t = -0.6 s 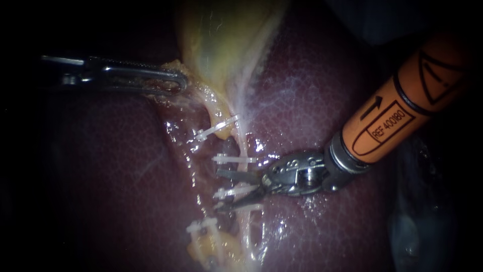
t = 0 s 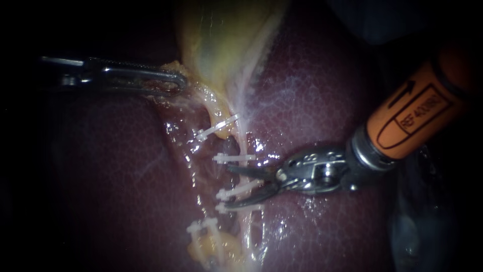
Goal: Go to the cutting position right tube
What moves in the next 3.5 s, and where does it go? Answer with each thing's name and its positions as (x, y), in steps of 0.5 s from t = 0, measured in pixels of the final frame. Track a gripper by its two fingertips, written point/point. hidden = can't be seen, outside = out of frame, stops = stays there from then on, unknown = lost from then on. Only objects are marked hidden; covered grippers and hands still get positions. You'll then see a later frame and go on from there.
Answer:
pale pink tube with three white clips: (243, 185) (243, 185) (243, 185) (241, 185) (230, 183) (227, 182) (235, 181) (230, 184)
right gripper: (226, 168)/(224, 206) (230, 174)/(227, 201) (234, 180)/(230, 196) (231, 177)/(226, 192) (205, 167)/(205, 187) (195, 166)/(200, 182) (209, 166)/(209, 173) (193, 167)/(198, 187)

